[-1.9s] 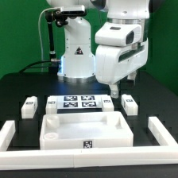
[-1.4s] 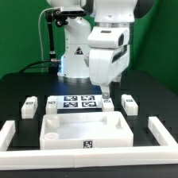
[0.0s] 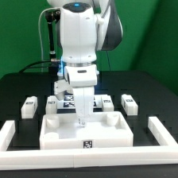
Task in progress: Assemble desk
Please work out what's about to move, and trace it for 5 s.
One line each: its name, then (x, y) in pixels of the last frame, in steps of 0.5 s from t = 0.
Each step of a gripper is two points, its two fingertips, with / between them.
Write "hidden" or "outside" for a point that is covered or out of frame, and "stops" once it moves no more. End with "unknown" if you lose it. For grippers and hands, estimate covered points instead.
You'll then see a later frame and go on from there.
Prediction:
white square tabletop: (86, 132) (86, 131) (86, 131) (97, 134) (116, 137) stops
gripper: (82, 124)/(80, 114) (82, 122)/(81, 118) (82, 120)/(82, 119) (89, 121)/(89, 120) (110, 126)/(110, 125) (110, 127)/(109, 124) (111, 131)/(108, 121) (111, 131)/(108, 120) (122, 109)/(130, 101) (122, 108)/(137, 101) (132, 104)/(154, 101)

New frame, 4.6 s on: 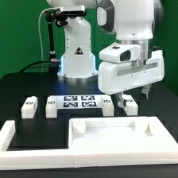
white table leg: (130, 105) (130, 105) (130, 105) (130, 105) (130, 105) (130, 105) (131, 105) (131, 104) (131, 97) (131, 84) (134, 80)
gripper: (124, 106)/(141, 101) (131, 104)/(154, 100) (127, 103)/(149, 100) (126, 103)/(148, 100) (126, 106)/(148, 104) (125, 109)/(146, 107) (129, 108)/(141, 107) (131, 108)/(140, 107) (131, 98)/(141, 97) (131, 89)/(142, 87) (130, 70)/(142, 68)

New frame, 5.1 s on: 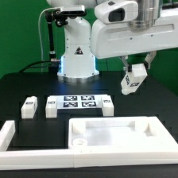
white table leg: (134, 79) (136, 83) (145, 83) (150, 87) (156, 91) (156, 100) (154, 110) (156, 111) (158, 112) (158, 114) (158, 116)
gripper: (131, 72)/(143, 70) (132, 70)/(145, 68) (138, 64)/(152, 63) (146, 70)/(159, 69) (150, 71)/(163, 69) (150, 82)/(163, 80) (149, 91)/(162, 89) (151, 91)/(164, 90) (152, 93)/(165, 91) (151, 97)/(164, 95) (152, 97)/(165, 95)

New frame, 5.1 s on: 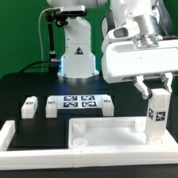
gripper: (152, 97)/(165, 95) (151, 97)/(164, 95) (151, 97)/(164, 95) (151, 97)/(164, 95) (150, 97)/(163, 95) (151, 97)/(164, 96) (150, 98)/(165, 96) (143, 99)/(171, 96) (139, 95)/(168, 92) (142, 101)/(172, 96) (142, 105)/(171, 100)

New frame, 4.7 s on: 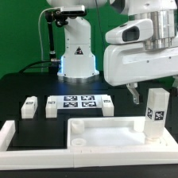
gripper: (142, 103)/(171, 97) (146, 104)/(167, 100) (149, 103)/(164, 102) (144, 102)/(156, 104) (156, 99)/(163, 102) (151, 98)/(168, 103) (146, 100)/(176, 101) (147, 102)/(174, 101) (152, 102)/(166, 103) (161, 103)/(168, 106) (158, 103)/(174, 106)

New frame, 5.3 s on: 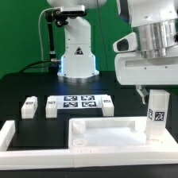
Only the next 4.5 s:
white table leg: (157, 117) (156, 117) (155, 117) (154, 117) (154, 117) (155, 118) (156, 118) (156, 118) (156, 118) (154, 118)
gripper: (151, 104)/outside (142, 105)/(172, 102) (150, 104)/(165, 104) (150, 104)/(163, 105) (153, 103)/(160, 107) (145, 102)/(173, 104) (139, 105)/(171, 102) (150, 106)/(165, 105) (151, 105)/(163, 107) (149, 104)/(157, 108)

